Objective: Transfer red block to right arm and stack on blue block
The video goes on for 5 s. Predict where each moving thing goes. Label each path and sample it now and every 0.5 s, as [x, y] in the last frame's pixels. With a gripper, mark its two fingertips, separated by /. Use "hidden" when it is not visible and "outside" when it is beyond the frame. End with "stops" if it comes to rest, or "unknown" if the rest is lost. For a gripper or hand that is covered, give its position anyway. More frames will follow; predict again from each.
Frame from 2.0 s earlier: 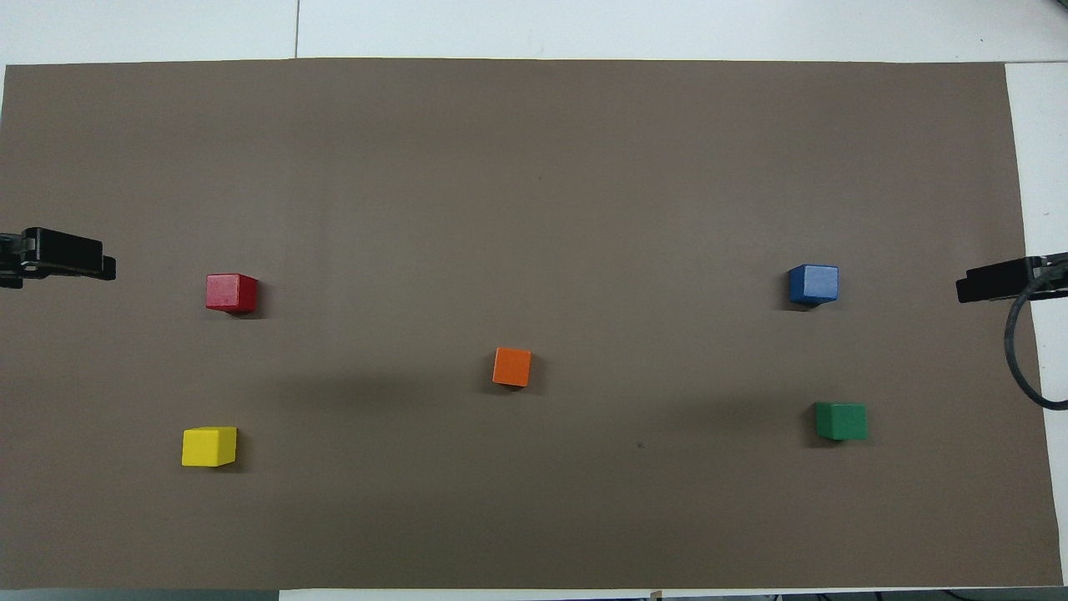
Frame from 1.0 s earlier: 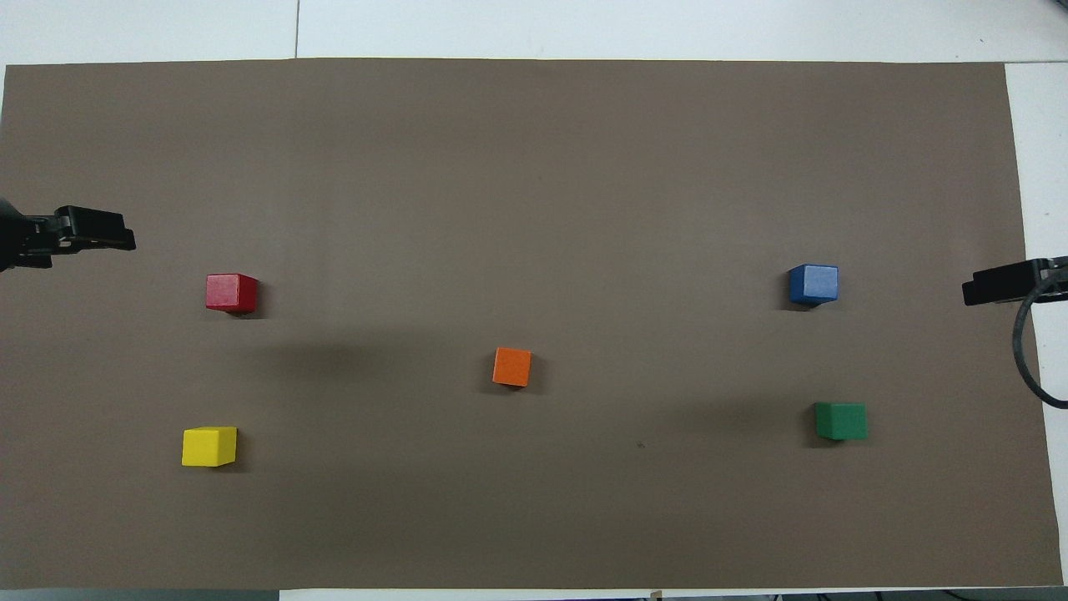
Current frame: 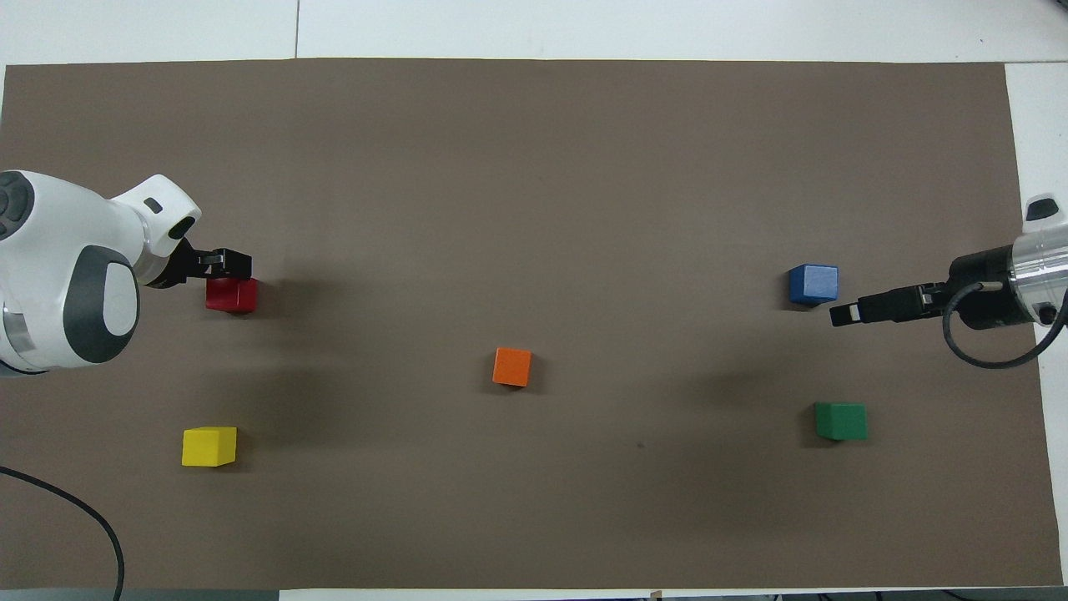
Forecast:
red block: [232, 294] [232, 294] [217, 286] [289, 290] [412, 319] [524, 332] [534, 324] [534, 315] [536, 310] [533, 309] [523, 299]
robot's left gripper: [248, 272]/[189, 275] [258, 282]/[204, 284] [246, 284]/[212, 288] [292, 263]/[260, 295] [424, 290]/[407, 343] [525, 300]/[524, 352] [533, 301]/[541, 353] [532, 292]/[544, 342] [533, 285]/[545, 334] [521, 270]/[537, 343] [321, 207]/[332, 301]
robot's right gripper: [862, 309]/[825, 312] [783, 295]/[772, 293] [717, 292]/[736, 290] [627, 311]/[682, 305] [582, 338]/[650, 323] [552, 321]/[623, 294] [540, 316]/[613, 288] [508, 313]/[578, 286] [506, 305]/[546, 290] [502, 302]/[543, 288] [494, 291]/[526, 277]

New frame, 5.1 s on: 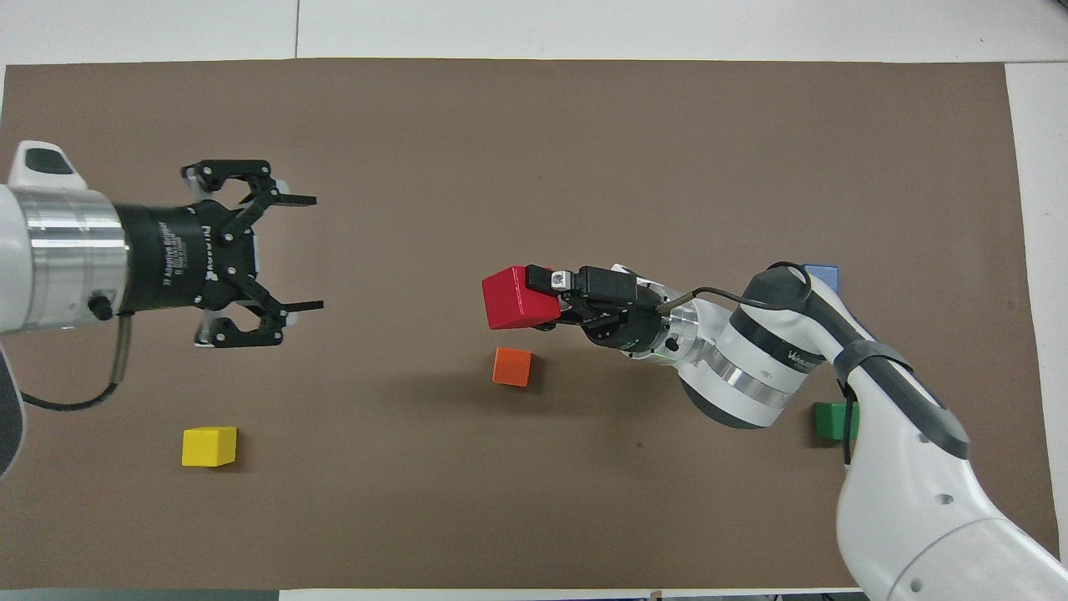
red block: [521, 297] [576, 283] [713, 300] [776, 297] [821, 282] [826, 272] stops
robot's left gripper: [274, 197]/[281, 290] [201, 204]/[160, 265] [164, 222]/[90, 247] [183, 235]/[103, 251] [158, 266]/[72, 285] [148, 265]/[60, 281] [129, 278]/[35, 289] [131, 282]/[38, 290] [146, 281]/[56, 289] [140, 282]/[50, 290] [135, 281]/[45, 290]
robot's right gripper: [500, 287]/[526, 273] [599, 282]/[596, 276] [717, 290]/[686, 291] [825, 284]/[780, 285] [843, 270]/[801, 273] [841, 263]/[802, 264] [845, 256]/[807, 257] [844, 261]/[806, 262] [855, 263]/[801, 264] [908, 254]/[834, 260] [966, 257]/[880, 269]

